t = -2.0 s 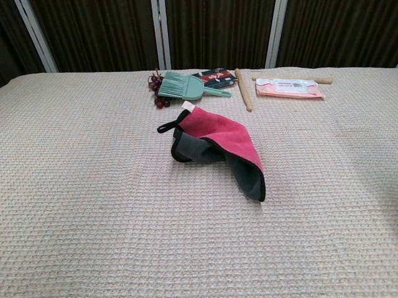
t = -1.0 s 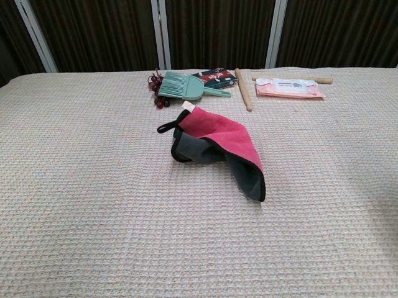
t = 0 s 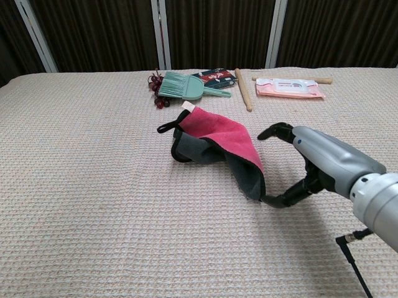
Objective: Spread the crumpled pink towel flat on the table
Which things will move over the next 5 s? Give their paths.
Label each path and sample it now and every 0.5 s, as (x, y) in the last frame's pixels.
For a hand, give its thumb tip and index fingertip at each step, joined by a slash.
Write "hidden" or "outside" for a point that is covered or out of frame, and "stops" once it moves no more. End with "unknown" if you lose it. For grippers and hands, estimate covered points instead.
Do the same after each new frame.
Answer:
pink and grey towel: (219, 145) (219, 145) (219, 145) (222, 144) (224, 144) (225, 136) (230, 117) (232, 84) (228, 65) (246, 50) (257, 52)
right robot hand: (260, 198)/(258, 138) (251, 196)/(253, 130) (245, 191)/(253, 126) (264, 182)/(266, 150) (271, 177)/(270, 158) (274, 143)/(273, 125) (276, 63)/(272, 45) outside outside outside outside

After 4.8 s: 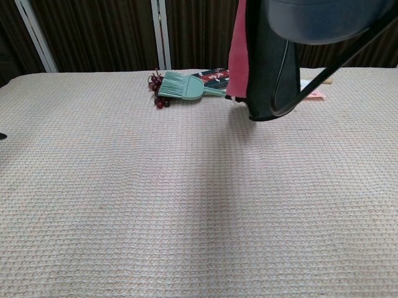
pink and grey towel: (262, 50) (250, 55) (224, 51) (203, 49) (198, 52) (198, 51) (202, 50) (206, 51) (206, 52) stops
left robot hand: (6, 136)/(11, 58) (96, 110)/(91, 30) (137, 99)/(131, 22) (174, 91)/(167, 15) (192, 89)/(182, 12) (199, 87)/(182, 12) (211, 89)/(185, 18) (223, 83)/(193, 15) (209, 79)/(178, 13) (189, 86)/(161, 19) (178, 109)/(155, 42)

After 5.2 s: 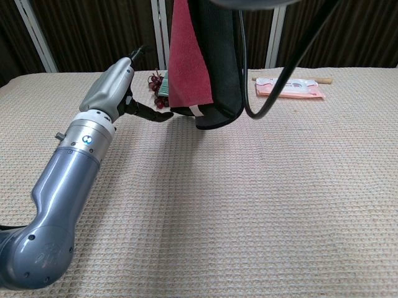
pink and grey towel: (206, 53) (208, 54) (208, 56) (205, 58) (204, 57) (201, 55) (206, 58) (198, 61) (189, 57) (180, 55) (173, 52)
left robot hand: (173, 114)/(151, 48) (186, 111)/(167, 43) (186, 106)/(167, 39) (178, 88)/(154, 21) (190, 122)/(175, 52) (188, 123)/(173, 55) (178, 95)/(162, 20) (162, 62)/(147, 3) (138, 39)/(125, 0) (120, 31)/(110, 0) (112, 23)/(104, 0)

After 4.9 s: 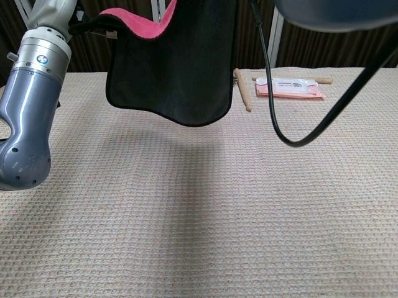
pink and grey towel: (174, 53) (168, 48) (163, 47) (161, 48) (171, 52) (187, 61) (208, 59) (221, 67) (222, 92) (225, 120) (222, 133)
left robot hand: (113, 24)/(104, 0) (109, 17)/(103, 0) (106, 14)/(103, 0) (96, 13)/(93, 0) (96, 14)/(94, 0) (120, 26)/(123, 12) (160, 34)/(160, 19) (166, 63)/(167, 50) (156, 95)/(156, 78) (142, 126)/(147, 110) (142, 146)/(146, 132)
right robot hand: outside outside outside outside outside outside outside (252, 7)/(249, 0) (266, 53)/(261, 38) (287, 84)/(279, 72) (298, 106)/(290, 93)

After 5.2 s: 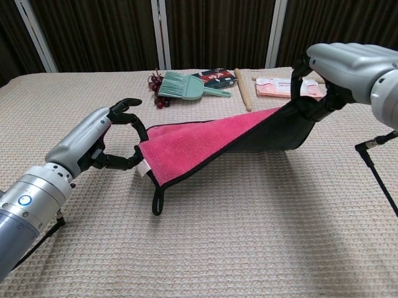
pink and grey towel: (221, 138) (218, 156) (219, 163) (219, 163) (219, 163) (219, 163) (219, 163) (219, 163) (219, 165) (218, 171) (216, 177)
left robot hand: (142, 153)/(146, 140) (143, 169)/(148, 145) (136, 181)/(144, 119) (83, 139)/(116, 99) (57, 164)/(106, 118) (81, 191)/(134, 161) (129, 225)/(165, 207) (156, 217)/(185, 198) (154, 220)/(179, 206) (136, 243)/(169, 225) (115, 264)/(160, 238)
right robot hand: (303, 114)/(295, 101) (299, 118)/(288, 112) (303, 137)/(280, 84) (323, 113)/(298, 65) outside outside outside outside outside outside outside

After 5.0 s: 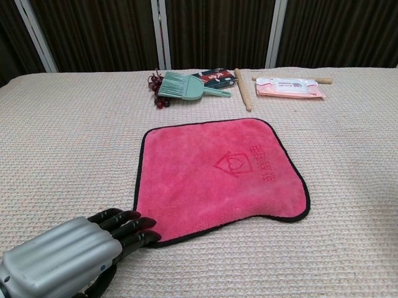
left robot hand: (115, 264)/(160, 238) (102, 273)/(152, 245) (83, 270)/(134, 194) (53, 250)/(106, 137) outside outside outside outside outside outside outside
right robot hand: outside outside outside outside (382, 255)/(327, 193) (338, 269)/(293, 214) (313, 270)/(271, 216) (304, 270)/(265, 216) (306, 284)/(265, 230) (313, 294)/(268, 238) (317, 282)/(273, 227)

